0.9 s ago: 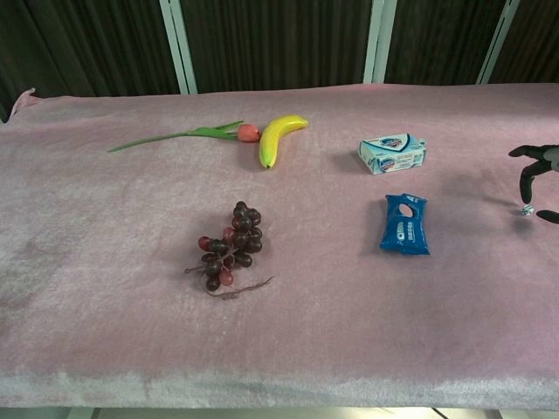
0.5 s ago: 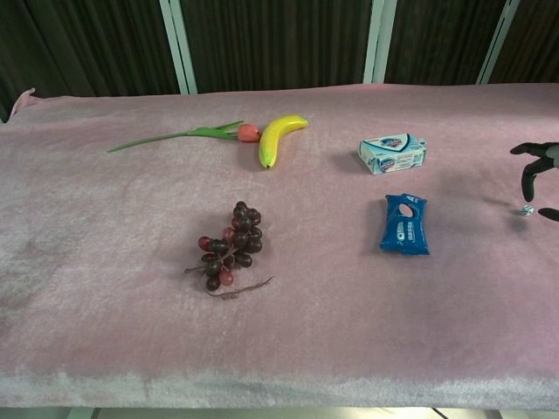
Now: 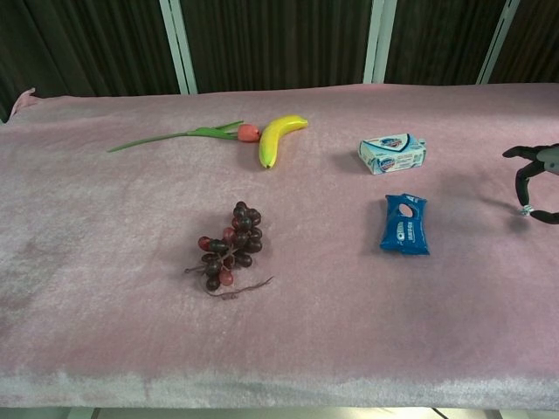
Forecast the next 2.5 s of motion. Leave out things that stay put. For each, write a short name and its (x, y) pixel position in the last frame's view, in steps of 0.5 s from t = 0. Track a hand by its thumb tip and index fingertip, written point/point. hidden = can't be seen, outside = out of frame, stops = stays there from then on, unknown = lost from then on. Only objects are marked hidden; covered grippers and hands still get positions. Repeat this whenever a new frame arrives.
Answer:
small white die: (527, 210) (528, 209) (507, 167) (506, 176) hidden hidden
robot hand: (531, 213)/(525, 204) (531, 213)/(528, 204) (515, 160)/(515, 147) (533, 112)/(551, 86) outside outside

